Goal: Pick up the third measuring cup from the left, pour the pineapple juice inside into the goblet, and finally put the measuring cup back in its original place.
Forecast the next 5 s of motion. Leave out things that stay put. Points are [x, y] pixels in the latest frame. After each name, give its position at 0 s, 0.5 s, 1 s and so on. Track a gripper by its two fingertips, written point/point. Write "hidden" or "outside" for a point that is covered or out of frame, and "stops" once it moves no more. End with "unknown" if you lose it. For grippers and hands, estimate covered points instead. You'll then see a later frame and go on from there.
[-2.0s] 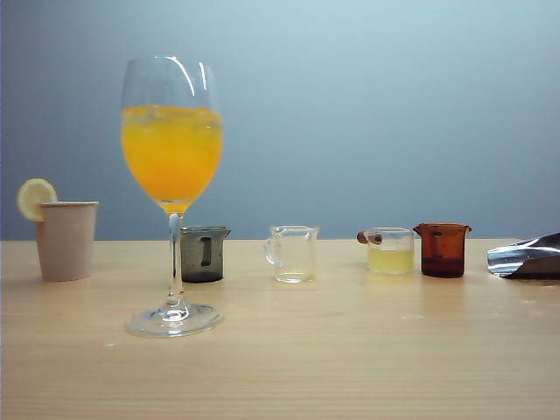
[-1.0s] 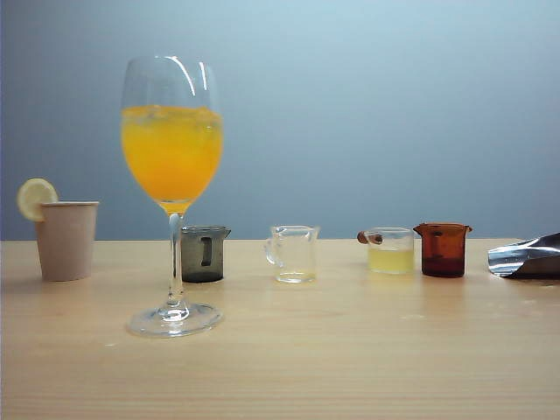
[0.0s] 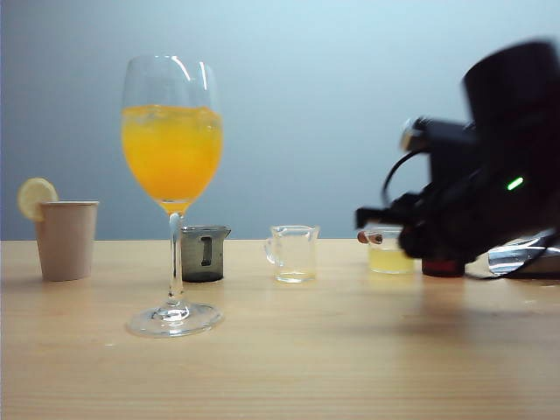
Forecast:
glass measuring cup with wooden handle: [388, 250] [388, 250] [388, 250] [386, 250] [383, 250] [382, 250] [373, 209] [344, 150] [283, 107] [254, 93] [245, 72]
robot's left gripper: outside [143, 15]/[143, 15] [143, 16]/[143, 16] [136, 31]/[136, 31] [130, 43]/[130, 43] [127, 49]/[127, 49] [123, 38]/[123, 38] [117, 19]/[117, 19] outside outside outside
robot's right gripper: [400, 243]/[402, 243] [350, 262]/[414, 263] [367, 252]/[428, 255] [355, 261]/[413, 259] [345, 258]/[401, 257] [354, 261]/[391, 260] [338, 242]/[373, 241] [318, 159]/[352, 162] [262, 112]/[298, 118] [220, 104]/[259, 108] [223, 81]/[262, 83]

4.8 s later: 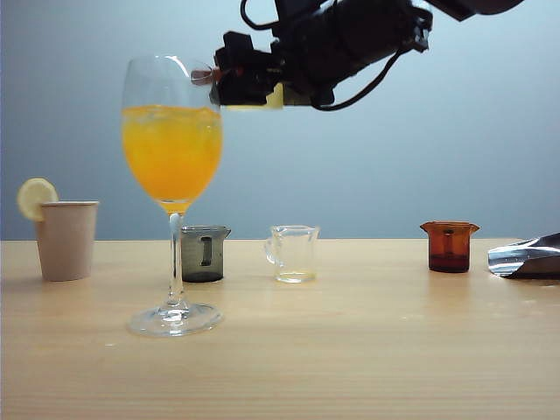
glass measuring cup with wooden handle: [250, 83] [235, 50] [228, 38] [223, 36] [218, 31] [216, 31] [214, 31] [207, 27] [201, 22] stops
robot's right gripper: [222, 96]/[260, 98] [206, 48]/[247, 51] [200, 56]/[239, 51] [195, 47]/[231, 34] [194, 52]/[227, 36] [195, 55]/[225, 32] [194, 56]/[223, 30] [186, 47]/[210, 15] [187, 49]/[209, 13] stops

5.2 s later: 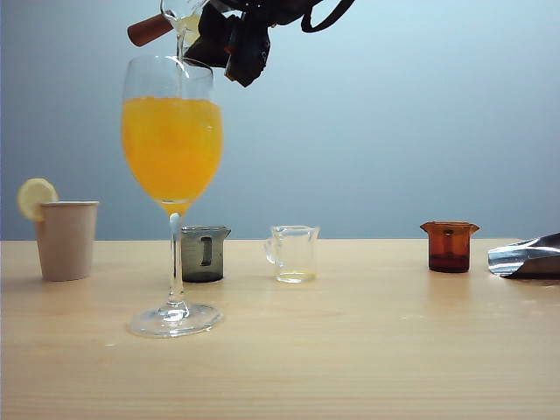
glass measuring cup with wooden handle: [199, 21] [197, 18] [194, 10] [187, 5] [181, 1] [177, 0] [173, 0] [173, 0] hidden [364, 60] [390, 189]
robot's right gripper: [191, 52]/[206, 9] [192, 52]/[204, 7] [190, 39]/outside [183, 31]/outside [176, 19]/outside [173, 13]/outside [164, 8]/outside [168, 8]/outside outside [344, 83]/[387, 80] [363, 211]/[407, 210]

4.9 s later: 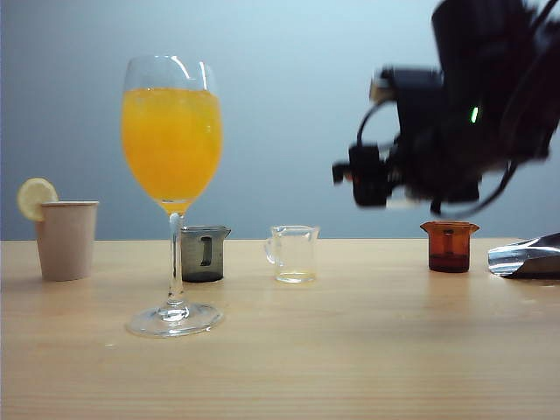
glass measuring cup with wooden handle: [394, 182] [376, 221] [367, 247] [362, 254] stops
robot's left gripper: outside outside [42, 3]/[42, 3] [42, 3]/[42, 3] [42, 4]/[42, 4] [42, 4]/[42, 4] [42, 4]/[42, 4] [42, 4]/[42, 4] outside outside outside
robot's right gripper: [360, 190]/[404, 189] [355, 236]/[395, 236] [344, 263]/[382, 262] [335, 264]/[388, 264] [341, 271]/[401, 270] [375, 238]/[433, 240] [467, 106]/[469, 106] outside outside outside outside

